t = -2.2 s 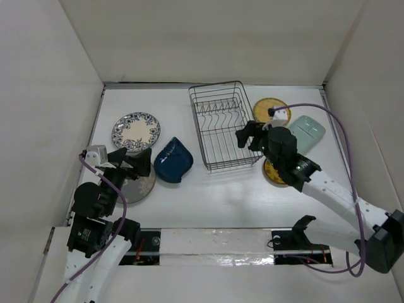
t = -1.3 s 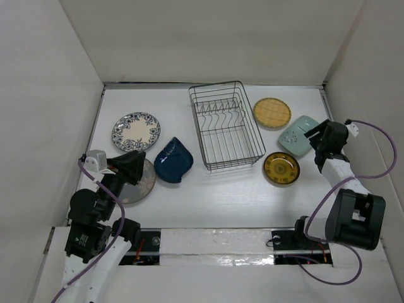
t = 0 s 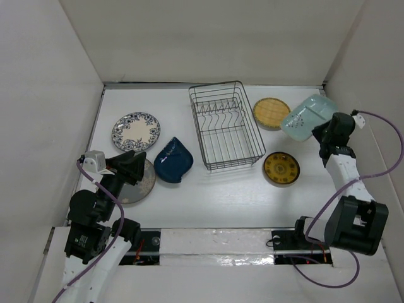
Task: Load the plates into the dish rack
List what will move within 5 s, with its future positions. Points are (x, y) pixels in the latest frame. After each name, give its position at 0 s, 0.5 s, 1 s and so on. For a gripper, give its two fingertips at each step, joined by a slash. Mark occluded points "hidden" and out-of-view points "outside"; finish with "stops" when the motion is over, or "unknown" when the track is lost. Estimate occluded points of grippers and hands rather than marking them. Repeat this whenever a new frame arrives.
pale green rectangular plate: (309, 117) (269, 86) (254, 93) (248, 100) (242, 106) (237, 110) stops
round woven tan plate: (272, 113) (272, 113) (272, 113) (272, 113) (272, 113) (272, 113) (272, 113) (272, 113) (271, 111) (282, 88) (248, 70)
robot's right gripper: (316, 127)/(316, 127) (279, 72)/(279, 72) (267, 89)/(267, 89) (258, 95)/(258, 95) (249, 97)/(249, 97) (240, 104)/(243, 102) (253, 88)/(259, 88) (291, 119)/(296, 124) (281, 118)/(282, 122) (294, 104)/(294, 104) (257, 65)/(257, 65)

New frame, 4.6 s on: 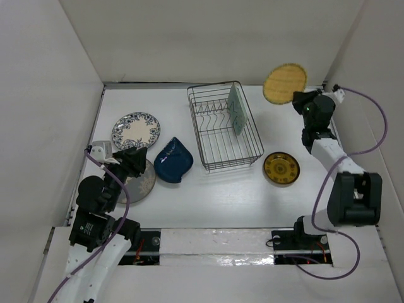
round woven tan plate: (285, 83) (242, 68) (233, 85) hidden hidden (232, 107) stops
robot's right gripper: (294, 93)/(294, 93) (253, 70)/(253, 70) (243, 82)/(243, 82) (237, 94)/(237, 94) (235, 104)/(235, 104) (235, 104)/(249, 104) (302, 160)/(308, 167) (294, 170)/(297, 176) (308, 156)/(308, 156) (259, 77)/(259, 77) (241, 87)/(241, 87)

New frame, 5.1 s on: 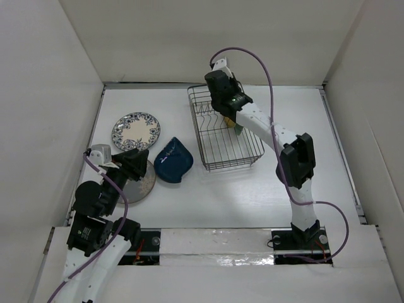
gray plate with deer design: (133, 181) (133, 181) (133, 181) (133, 181) (131, 179) (128, 177) (124, 181) (127, 157) (173, 107) (209, 90) (219, 88)
robot's left gripper: (138, 148)/(147, 149) (137, 148)/(147, 149) (136, 148)/(145, 148) (136, 149)/(138, 149) (130, 150)/(133, 150) (129, 150)/(133, 151) (129, 150)/(132, 150) (117, 148)/(121, 148) (124, 144)/(129, 144) (133, 144)/(138, 144) (136, 144)/(141, 145)
robot's right gripper: (240, 89)/(240, 89) (228, 105)/(229, 105) (215, 108)/(215, 108) (169, 185)/(169, 185) (143, 198)/(153, 198) (138, 190)/(142, 191) (142, 190)/(142, 190) (145, 168)/(145, 168) (189, 118)/(189, 118) (228, 104)/(228, 104) (235, 96)/(235, 96)

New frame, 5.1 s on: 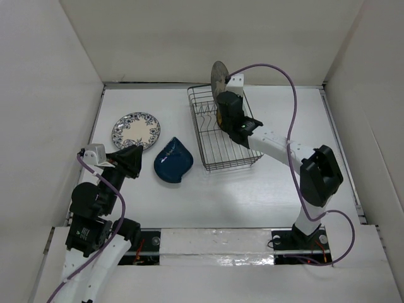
gray plate with deer design: (220, 88) (219, 93) (218, 103) (219, 106) stops
dark blue leaf-shaped plate: (174, 161) (174, 161) (174, 161) (174, 161) (174, 161) (174, 161) (177, 160) (164, 154) (165, 141) (173, 137) (178, 134)
robot's left gripper: (136, 144)/(141, 145) (137, 143)/(144, 143) (143, 144)/(152, 143) (151, 155)/(159, 154) (150, 164)/(160, 161) (159, 171)/(165, 168) (162, 167)/(163, 166) (146, 163)/(148, 162) (147, 151)/(148, 150) (154, 146)/(155, 145) (148, 143)/(159, 141)
robot's right gripper: (233, 98)/(233, 98) (232, 102)/(232, 102) (227, 111)/(227, 111) (209, 108)/(228, 108) (216, 116)/(233, 115) (227, 111)/(243, 111) (232, 113)/(239, 112) (202, 127)/(211, 124) (181, 139)/(197, 134) (178, 136)/(181, 134) (186, 130)/(188, 129)

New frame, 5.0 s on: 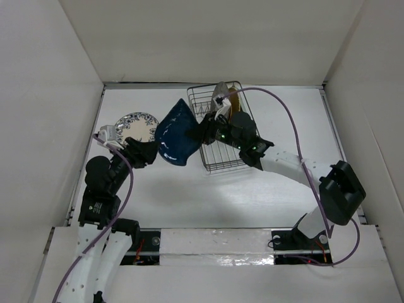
dark blue leaf-shaped plate: (178, 134) (209, 95) (213, 103) (216, 102) (215, 104) (211, 105) (210, 108) stops
robot's left gripper: (148, 143)/(159, 141) (146, 147)/(156, 148) (149, 149)/(157, 150) (149, 149)/(157, 150) (149, 148)/(157, 149) (148, 148)/(156, 148) (148, 146)/(158, 146) (157, 139)/(162, 137) (133, 137)/(139, 129) (122, 157)/(126, 147) (126, 147)/(127, 143)
robot's right gripper: (186, 130)/(188, 129) (219, 92)/(223, 91) (218, 99)/(222, 98) (222, 96)/(226, 95) (219, 100)/(223, 99) (214, 100)/(217, 99) (207, 107)/(216, 104) (209, 96)/(222, 92) (202, 107)/(205, 105) (193, 117)/(198, 110) (194, 116)/(199, 110)

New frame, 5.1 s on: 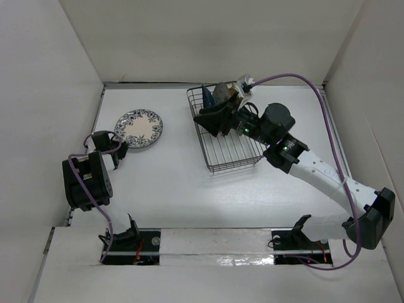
white plate with blue floral rim: (138, 129) (141, 137) (143, 135) (148, 128) (156, 126) (175, 116) (204, 79) hidden hidden hidden (203, 109)
robot's left gripper: (127, 145)/(128, 143) (127, 152)/(127, 150) (128, 150)/(129, 149) (132, 145)/(133, 144) (137, 143)/(137, 142) (129, 128)/(142, 121) (152, 134)/(164, 136) (150, 138)/(164, 140) stops
robot's right gripper: (194, 117)/(199, 111) (181, 121)/(189, 113) (162, 132)/(175, 125) (166, 124)/(180, 120) (170, 124)/(170, 124) (185, 121)/(187, 120) (213, 80)/(216, 80) (203, 95)/(205, 94) (203, 97)/(205, 97) (206, 103)/(209, 102) (204, 108)/(212, 108)

